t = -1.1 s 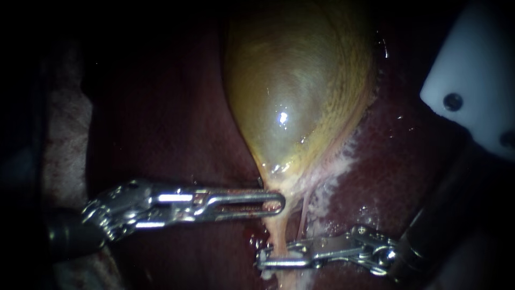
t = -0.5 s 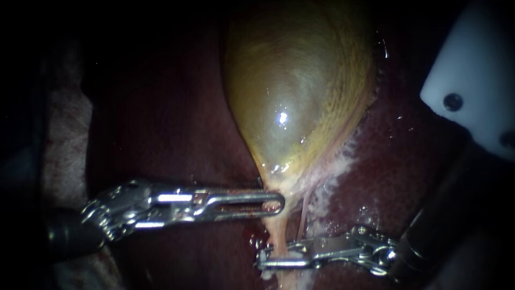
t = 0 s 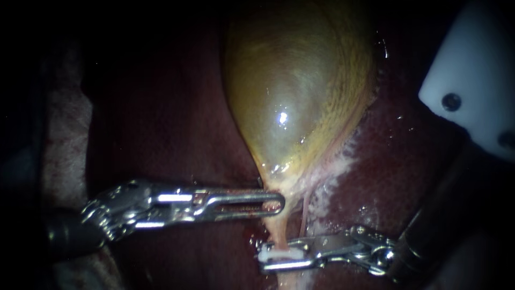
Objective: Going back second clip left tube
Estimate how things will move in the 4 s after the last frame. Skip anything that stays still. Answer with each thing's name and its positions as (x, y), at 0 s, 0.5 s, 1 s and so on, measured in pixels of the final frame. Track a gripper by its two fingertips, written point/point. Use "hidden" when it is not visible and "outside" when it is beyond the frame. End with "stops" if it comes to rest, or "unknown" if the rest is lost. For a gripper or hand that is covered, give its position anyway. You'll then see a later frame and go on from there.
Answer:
white surgical clip: (280, 254) (281, 255) (280, 255) (282, 253) (281, 255) (280, 255) (282, 253) (287, 251) (291, 250)
white surgical clip: (282, 268) (282, 266) (282, 267) (282, 265) (282, 265) (282, 265) (284, 263) (288, 261) (291, 260)
left gripper: (285, 201)/(283, 206) (285, 201)/(283, 206) (285, 201)/(283, 206) (285, 201)/(283, 206) (285, 201)/(283, 206) (285, 201)/(283, 206) (288, 200)/(286, 205) (298, 198)/(297, 203) (307, 196)/(306, 201)
right gripper: (263, 246)/(262, 267) (266, 243)/(270, 276) (262, 245)/(268, 276) (279, 231)/(280, 267) (302, 220)/(306, 259) (322, 209)/(328, 249) (332, 200)/(336, 242) stops

